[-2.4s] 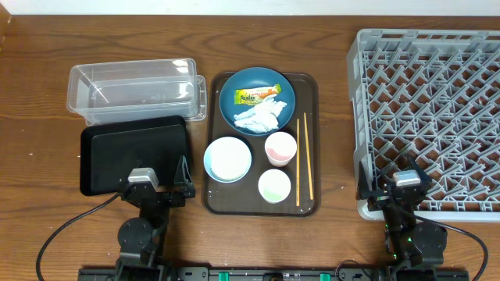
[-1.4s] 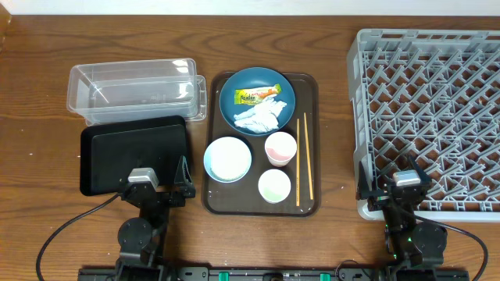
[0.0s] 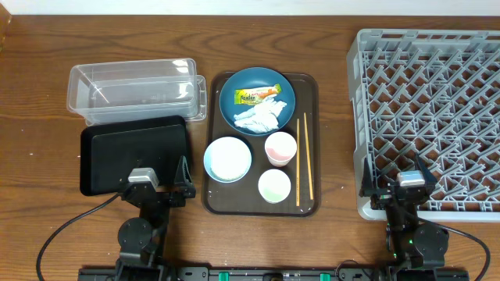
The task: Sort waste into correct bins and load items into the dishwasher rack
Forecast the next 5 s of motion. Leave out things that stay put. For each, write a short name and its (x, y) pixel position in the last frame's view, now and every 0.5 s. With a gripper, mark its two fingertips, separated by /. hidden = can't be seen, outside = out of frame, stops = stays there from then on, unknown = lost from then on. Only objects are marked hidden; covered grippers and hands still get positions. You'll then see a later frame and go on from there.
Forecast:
yellow snack wrapper: (257, 94) (257, 94) (257, 94) (257, 94) hidden hidden hidden hidden hidden (139, 76) (137, 74)
crumpled white napkin: (261, 116) (261, 116) (261, 116) (261, 116) (261, 116) (261, 116) (230, 101) (191, 83) (158, 73) (163, 93) hidden
robot's left gripper: (143, 160)/(183, 158) (145, 167)/(184, 163) (147, 162)/(189, 157) (172, 89)/(212, 94) (234, 77)/(263, 99) (255, 96)/(276, 116) (261, 105)/(261, 105) (219, 60)/(220, 60) (154, 72)/(155, 72) (143, 68)/(168, 68) (190, 105)/(215, 106)
robot's right gripper: (366, 159)/(412, 154) (368, 154)/(413, 151) (362, 129)/(405, 123) (358, 132)/(401, 127) (360, 132)/(402, 128) (359, 133)/(402, 129) (359, 133)/(402, 129) (359, 133)/(402, 129) (359, 133)/(402, 129) (358, 132)/(399, 127) (356, 132)/(398, 126)

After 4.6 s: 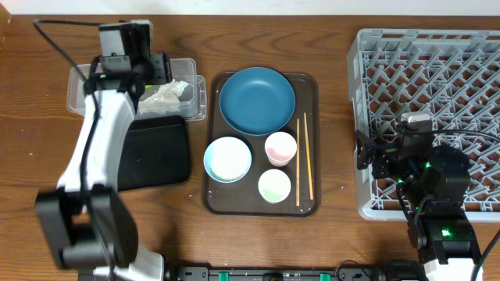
pale green cup: (274, 186) (274, 186) (274, 186) (275, 188) (274, 158) (271, 106) (290, 114) (309, 128) (310, 126) (309, 123) (323, 107)
robot's left gripper: (142, 60)/(168, 60) (199, 118)/(223, 120) (235, 157)/(258, 164) (261, 185)/(272, 188) (260, 181)/(260, 181) (257, 100)/(258, 100) (279, 110)/(279, 110) (299, 128)/(300, 128) (299, 126)/(300, 126) (299, 126)/(299, 126) (271, 124)/(276, 124)
robot's right gripper: (357, 132)/(399, 126) (356, 132)/(398, 126) (356, 132)/(398, 126) (356, 133)/(397, 128) (358, 133)/(400, 129) (324, 124)/(354, 99) (310, 147)/(318, 109) (311, 148)/(317, 109) (311, 144)/(315, 115) (312, 140)/(315, 117) (325, 120)/(332, 103)

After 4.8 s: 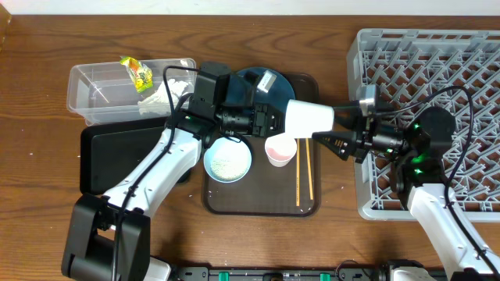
pale green cup: (309, 119) (345, 89) hidden hidden hidden (495, 166) (498, 168) (492, 175) hidden hidden hidden
pink cup: (280, 148) (280, 148) (280, 148) (280, 148) (280, 148) (280, 148) (280, 148) (280, 148) (280, 148) (275, 151) (266, 110)
robot's left gripper: (294, 125)/(298, 125) (230, 114)/(237, 113) (190, 112)/(200, 111) (188, 112)/(198, 111) (188, 112)/(198, 111) (188, 114)/(198, 113) (188, 114)/(198, 113) (187, 115)/(202, 114) (237, 127)/(252, 131) (262, 149)/(269, 151) (263, 126)/(264, 126)
robot's right gripper: (314, 132)/(319, 112) (349, 100)/(358, 86) (389, 83)/(408, 85) (498, 99)/outside outside outside outside (487, 128)/outside (410, 99)/(441, 117) (392, 98)/(425, 112) (389, 96)/(420, 106)

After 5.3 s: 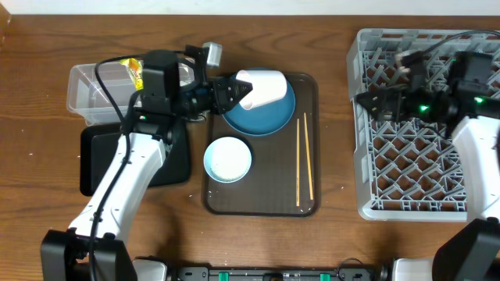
pink cup: (261, 88) (274, 96) (282, 106) (286, 108) (305, 104) (358, 85) (452, 71) hidden (490, 128) stops
robot's left gripper: (252, 85)/(253, 85) (275, 103)/(275, 103) (275, 103)/(276, 103) (281, 108)/(282, 108) (270, 112)/(282, 115) (212, 119)/(241, 120) (189, 117)/(223, 118) (188, 117)/(222, 118) (188, 118)/(222, 119) (186, 121)/(223, 122) (174, 142)/(213, 141)
robot's right gripper: (354, 98)/(378, 90) (301, 124)/(306, 92) (301, 128)/(296, 93) (292, 127)/(288, 101) (289, 121)/(289, 101) (359, 89)/(379, 87) (491, 83)/outside (498, 112)/outside (485, 96)/outside (436, 56)/(472, 70) (309, 74)/(339, 70)

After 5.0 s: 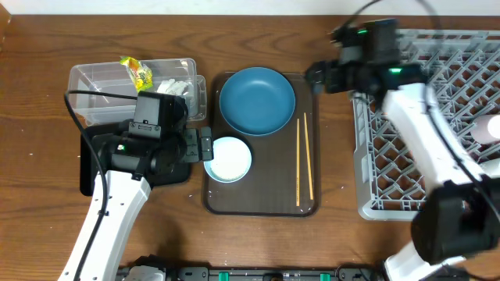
dark blue plate: (257, 101) (258, 100) (262, 99) hidden hidden hidden hidden hidden (494, 66) (490, 62) (488, 62)
robot's left gripper: (174, 142)/(212, 141) (173, 144)/(212, 143) (173, 144)/(212, 143) (173, 144)/(212, 143) (173, 142)/(212, 141) (173, 142)/(212, 141) (173, 142)/(212, 141) (173, 140)/(212, 139) (173, 141)/(212, 139) (173, 140)/(212, 139) (176, 132)/(215, 132)
robot's right gripper: (304, 76)/(334, 72) (289, 103)/(302, 103) (296, 98)/(296, 98) (373, 37)/(373, 37) outside outside outside outside outside (455, 61)/outside (371, 75)/(404, 72)

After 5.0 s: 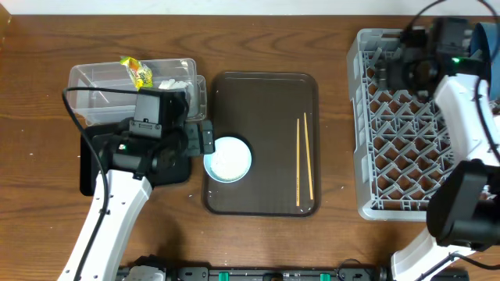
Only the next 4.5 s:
light blue bowl: (227, 159) (227, 159) (229, 159) (227, 156) (208, 148) (170, 138) (161, 133) (156, 134) (150, 136) (145, 138)
white rice: (228, 164) (228, 164) (229, 164) (227, 161) (206, 154) (166, 147) (158, 155) (156, 157) stops
robot's left gripper: (176, 132)/(215, 132) (214, 144)/(250, 151) (247, 161)/(270, 170) (256, 165)/(257, 165) (220, 143)/(221, 143) (178, 127)/(178, 127) (160, 120)/(160, 119) (139, 121)/(139, 120) stops
robot's right gripper: (371, 75)/(404, 72) (323, 94)/(352, 88) (324, 97)/(352, 91) stops

